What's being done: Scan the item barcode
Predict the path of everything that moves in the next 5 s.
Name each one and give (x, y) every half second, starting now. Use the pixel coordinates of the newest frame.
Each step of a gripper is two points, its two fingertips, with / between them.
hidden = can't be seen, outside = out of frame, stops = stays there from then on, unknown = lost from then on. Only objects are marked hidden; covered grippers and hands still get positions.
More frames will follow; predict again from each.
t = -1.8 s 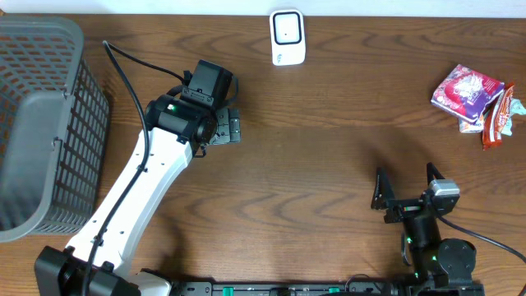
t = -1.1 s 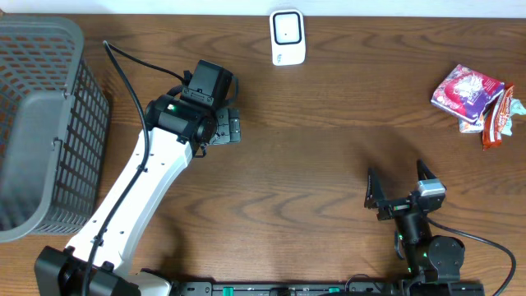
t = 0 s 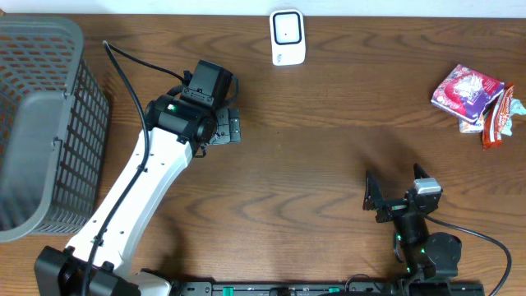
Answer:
robot's left gripper: (185, 130)/(228, 127) (185, 130)/(228, 127) (185, 130)/(228, 127) (182, 129)/(225, 126) (172, 134)/(217, 132) (182, 161)/(223, 170) (146, 176)/(190, 177) (146, 173)/(189, 174) (139, 163)/(182, 164) (138, 169)/(180, 168) (137, 170)/(180, 168)

